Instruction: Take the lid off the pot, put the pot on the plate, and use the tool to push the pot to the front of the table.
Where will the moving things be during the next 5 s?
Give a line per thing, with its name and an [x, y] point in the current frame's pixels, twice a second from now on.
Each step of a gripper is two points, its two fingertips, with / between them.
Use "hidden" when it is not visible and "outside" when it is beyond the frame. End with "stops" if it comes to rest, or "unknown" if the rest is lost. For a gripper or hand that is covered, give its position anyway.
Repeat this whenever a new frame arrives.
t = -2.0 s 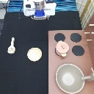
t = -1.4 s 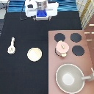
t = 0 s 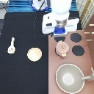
pink pot lid: [63, 47] [63, 47] [62, 47] [62, 48] [62, 49] [62, 44] [63, 40] [61, 37] [59, 37] [59, 37] [60, 37]
gripper: [52, 36]/[65, 35] [56, 44]/[67, 43] [57, 46]/[67, 45] [56, 48]/[66, 47] [60, 48]/[63, 47] [62, 46]/[63, 46] [63, 39]/[64, 39] [61, 35]/[62, 34] [58, 34]/[59, 34] [58, 35]/[59, 35] [58, 35]/[62, 35]

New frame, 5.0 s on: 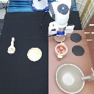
gripper: [58, 35]/[62, 35] [57, 32]/[66, 31] [56, 31]/[68, 31] [54, 36]/[66, 35] [52, 43]/[63, 43] [51, 47]/[62, 47] [51, 48]/[61, 49] [51, 49]/[61, 50] [53, 49]/[59, 50] [55, 50]/[57, 50] [54, 49]/[56, 49]

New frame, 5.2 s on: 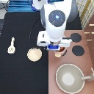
pink pot with brown eggs: [59, 48] [52, 47] [43, 48] [37, 50] [31, 52] [32, 54] [34, 54] stops
gripper: [52, 47]/[54, 48] [44, 47]/[46, 47] [36, 47]/[38, 48] [30, 49]/[32, 49] [23, 51]/[25, 51] [27, 54]/[28, 54] [28, 53]/[29, 53] [27, 52]/[29, 52] [24, 52]/[31, 52] [16, 47]/[28, 48] [10, 44]/[21, 45]

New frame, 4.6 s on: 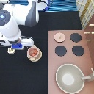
cream slotted spatula: [12, 46] [12, 46] [12, 46] [12, 46] [12, 46] [12, 46] [11, 46] [9, 46] [9, 42] [13, 36] [21, 33]
gripper: [15, 47]/[26, 47] [9, 44]/[20, 44] [6, 41]/[16, 41] [4, 39]/[13, 39] [6, 42]/[15, 42] [8, 41]/[16, 41] [10, 40]/[13, 40] [10, 40]/[12, 40] [10, 35]/[12, 35] [13, 30]/[15, 30] [21, 26]/[23, 26]

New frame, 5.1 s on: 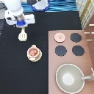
pink pot with brown eggs: [33, 53] [33, 53] [33, 53] [34, 54] [35, 57] [35, 58] [35, 58] [35, 59] [35, 61] stops
round cream plate: [35, 55] [35, 55] [35, 55] [35, 56] [36, 58] [36, 59] [36, 59] [36, 61] [36, 62] stops
cream slotted spatula: [23, 32] [31, 31] [30, 35] [31, 40] [34, 40] [36, 38] [36, 40] [36, 44] [35, 47] [36, 44] [38, 45]
gripper: [23, 26]/[25, 26] [30, 25]/[32, 25] [30, 29]/[32, 29] [31, 36]/[33, 36] [34, 38]/[36, 38] [35, 32]/[37, 32] [36, 35]/[38, 35] [35, 40]/[37, 40] [34, 44]/[36, 44] [34, 39]/[36, 39] [38, 39]/[40, 39]

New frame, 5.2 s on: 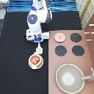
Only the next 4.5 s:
pink pot with brown eggs: [35, 61] [34, 67] [33, 75] [33, 81] [32, 87] [32, 90] stops
round cream plate: [36, 62] [35, 68] [35, 75] [34, 81] [33, 86] [33, 90] stops
cream slotted spatula: [39, 46] [38, 52] [37, 58] [36, 63] [34, 68] [33, 71] [32, 67] [31, 63] [32, 57] [33, 54]
gripper: [38, 41]/[40, 41] [37, 46]/[39, 46] [36, 51]/[38, 51] [35, 55]/[37, 55] [34, 60]/[36, 60] [33, 63]/[35, 63] [31, 58]/[34, 58] [30, 53]/[33, 53] [31, 48]/[33, 48] [33, 46]/[35, 46]

